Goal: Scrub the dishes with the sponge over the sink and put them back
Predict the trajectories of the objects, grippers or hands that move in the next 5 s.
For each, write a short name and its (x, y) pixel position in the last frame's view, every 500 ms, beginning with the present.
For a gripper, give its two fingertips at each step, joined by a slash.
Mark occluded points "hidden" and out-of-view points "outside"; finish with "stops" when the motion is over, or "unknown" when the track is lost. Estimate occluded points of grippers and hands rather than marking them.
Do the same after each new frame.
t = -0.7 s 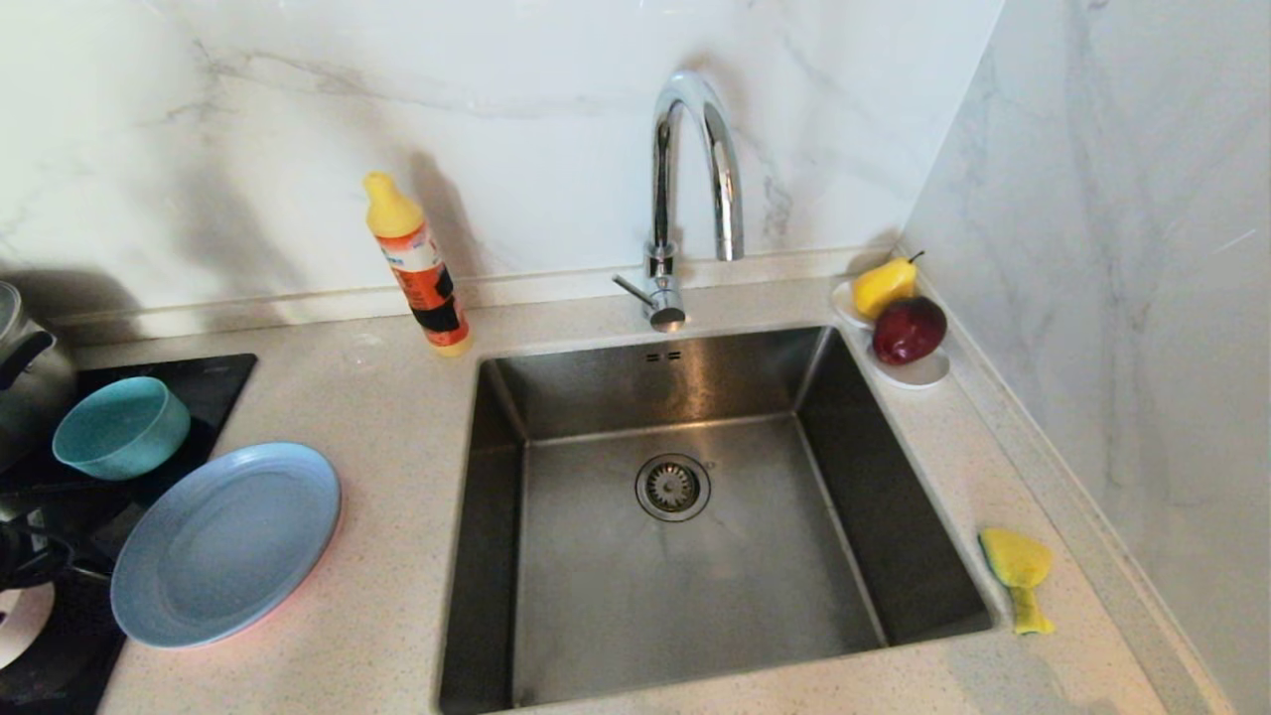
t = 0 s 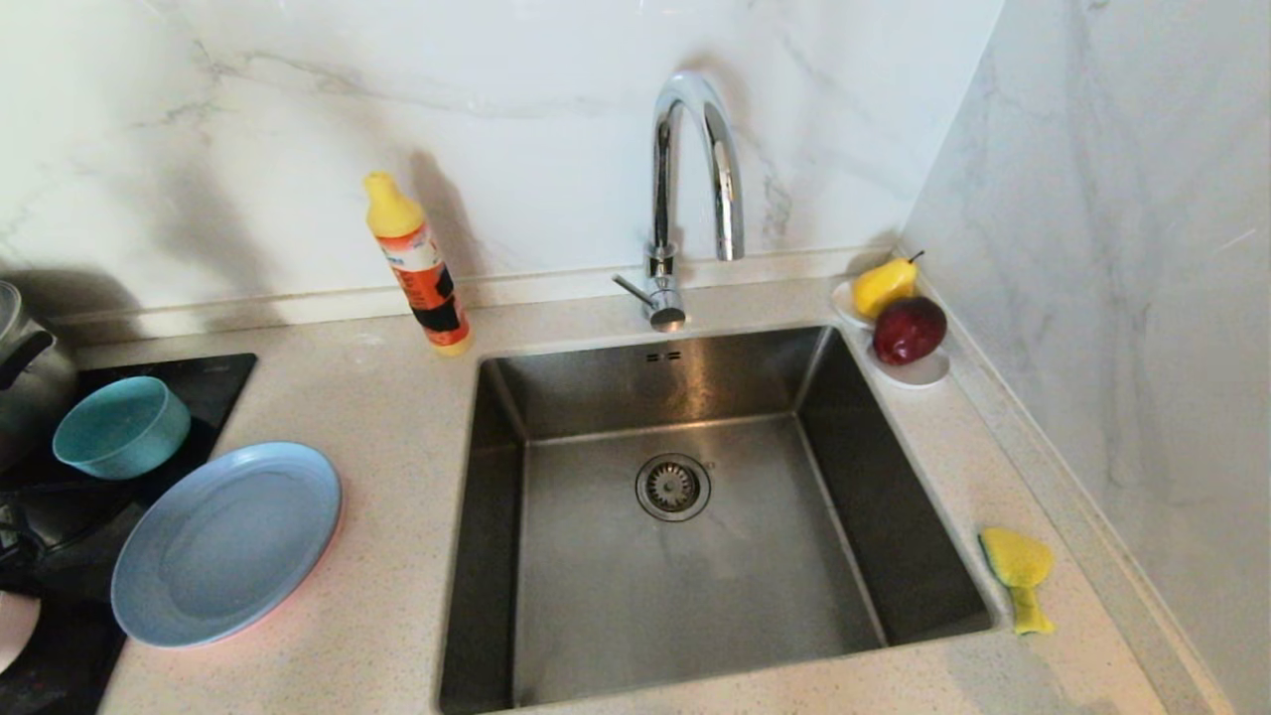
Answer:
pink bowl: (0, 632) hidden (77, 594) (151, 565) (195, 537) (203, 524) stops
robot's left gripper: (25, 597)/(26, 596) outside (90, 546)/(91, 545) (227, 512)/(229, 512) (239, 501)/(265, 489) (191, 457)/(257, 419) (128, 386)/(130, 385) (87, 402)/(139, 372) (105, 424)/(182, 379) (132, 446)/(215, 397) (157, 432)/(188, 414)

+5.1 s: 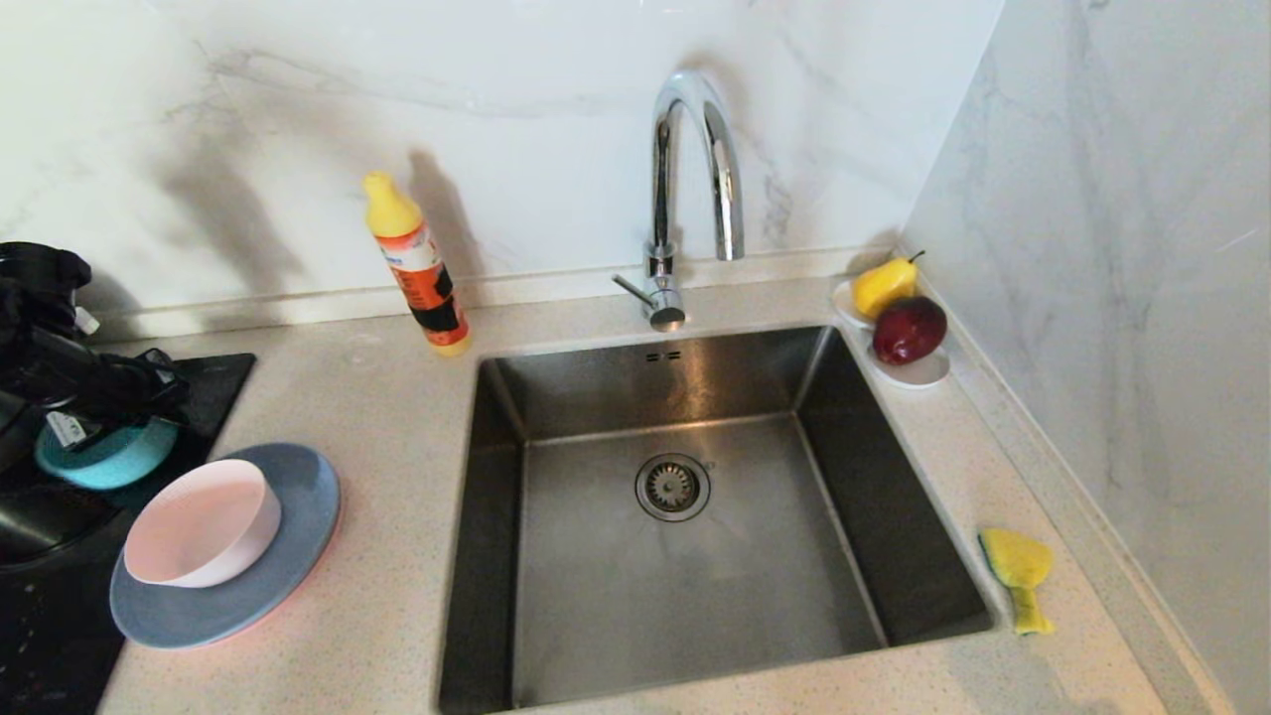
teal bowl: (107, 437) (96, 441) (126, 450) (159, 491) (167, 512) (189, 512) stops
robot's left gripper: (165, 426)/(176, 420) (151, 405)/(152, 404) (187, 393)/(190, 392) (228, 450)/(230, 449) (233, 470)/(235, 469) (221, 469)/(259, 452) (193, 370)/(232, 353) (272, 245)/(273, 245) outside outside outside

